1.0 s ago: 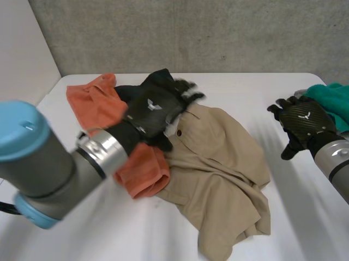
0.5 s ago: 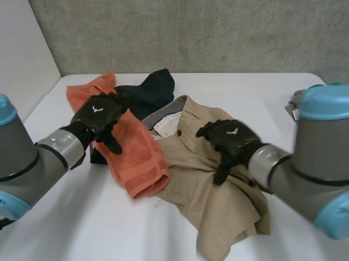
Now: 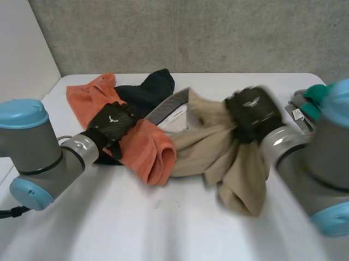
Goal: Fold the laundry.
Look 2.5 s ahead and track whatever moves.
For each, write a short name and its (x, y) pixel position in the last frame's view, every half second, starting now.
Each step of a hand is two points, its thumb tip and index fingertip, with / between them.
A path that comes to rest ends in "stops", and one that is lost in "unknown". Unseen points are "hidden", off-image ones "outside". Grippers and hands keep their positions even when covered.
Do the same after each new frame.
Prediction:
khaki shorts: (216, 144) (285, 158) (286, 162) (285, 164) (285, 166) (284, 167)
orange towel: (121, 130) (121, 135) (80, 100) (61, 100) (57, 99) (57, 99)
black T-shirt: (151, 123) (151, 123) (151, 123) (151, 123) (151, 123) (95, 86)
left robot hand: (118, 158)/(139, 120) (134, 171)/(154, 136) (61, 89)/(63, 60) (139, 122)/(154, 90) (172, 140)/(187, 113) (60, 58)/(62, 42)
right robot hand: (238, 139)/(226, 108) (324, 135)/(308, 102) (316, 140)/(300, 108) (312, 143)/(296, 111) (310, 147)/(294, 115) (307, 147)/(293, 116)

